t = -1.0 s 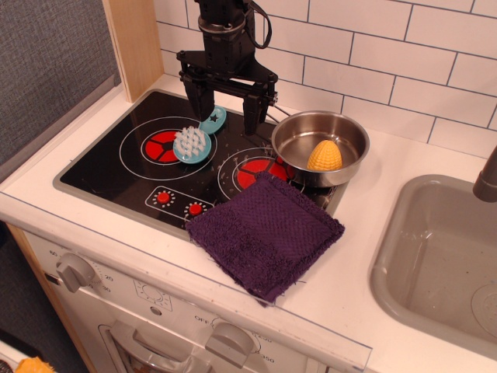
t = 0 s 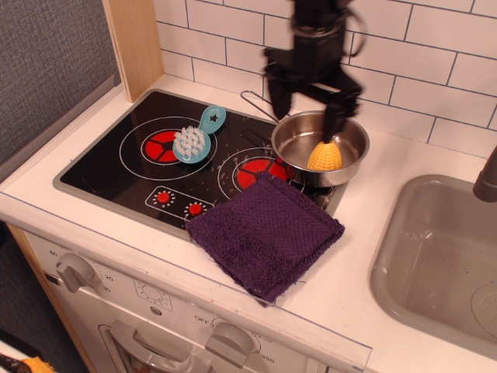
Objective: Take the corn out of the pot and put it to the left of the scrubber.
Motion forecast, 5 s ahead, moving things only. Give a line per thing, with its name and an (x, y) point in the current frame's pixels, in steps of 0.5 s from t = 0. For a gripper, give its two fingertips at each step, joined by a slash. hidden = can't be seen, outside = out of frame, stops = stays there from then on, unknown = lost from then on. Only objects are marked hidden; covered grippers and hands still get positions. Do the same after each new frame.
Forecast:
yellow toy corn: (325, 158) (322, 157) (317, 156) (316, 156) (310, 157) (277, 94) (184, 61) (158, 86) (154, 100) (155, 110) (155, 110)
black robot gripper: (280, 117)/(328, 141) (304, 133)/(350, 155) (295, 147)/(341, 167) (298, 146)/(342, 166) (296, 154)/(325, 168) (261, 87)/(291, 97) (167, 58)/(198, 64) (141, 83)/(171, 90) (137, 97)/(166, 104) (135, 100)/(171, 106) (146, 75)/(190, 87)

